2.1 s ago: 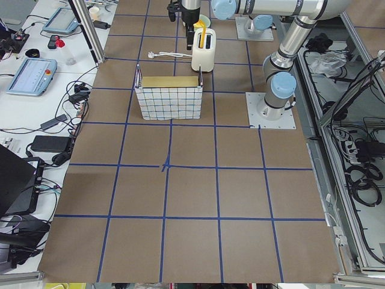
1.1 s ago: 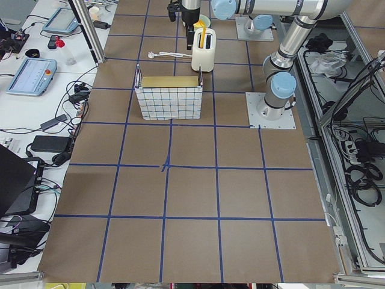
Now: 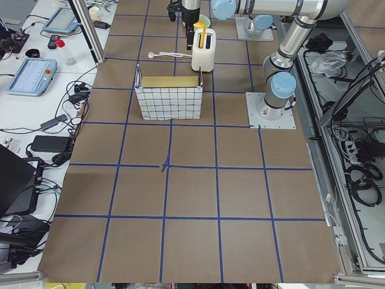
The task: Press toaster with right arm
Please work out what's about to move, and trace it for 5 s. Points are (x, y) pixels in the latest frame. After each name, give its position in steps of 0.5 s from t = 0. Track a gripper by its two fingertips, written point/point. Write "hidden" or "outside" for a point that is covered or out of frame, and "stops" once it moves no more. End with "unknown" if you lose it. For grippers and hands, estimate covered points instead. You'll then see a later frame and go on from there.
robot's right gripper: outside (200, 2)/(200, 1) (202, 2)/(202, 2) (206, 11)/(206, 11) (207, 17)/(207, 17) (204, 21)/(204, 21) (203, 26)/(203, 25) (203, 25)/(203, 25) (205, 24)/(205, 24) (208, 27)/(208, 27) (207, 28)/(207, 28)

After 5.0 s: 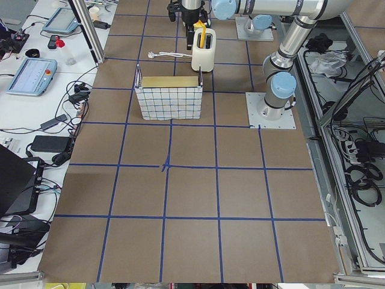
robot's right gripper: (207, 28)/(207, 28) (206, 30)/(206, 30) (206, 35)/(206, 35) (205, 35)/(205, 35) (201, 31)/(201, 31) (199, 25)/(199, 25) (195, 16)/(195, 16) (188, 4)/(189, 2) outside outside outside

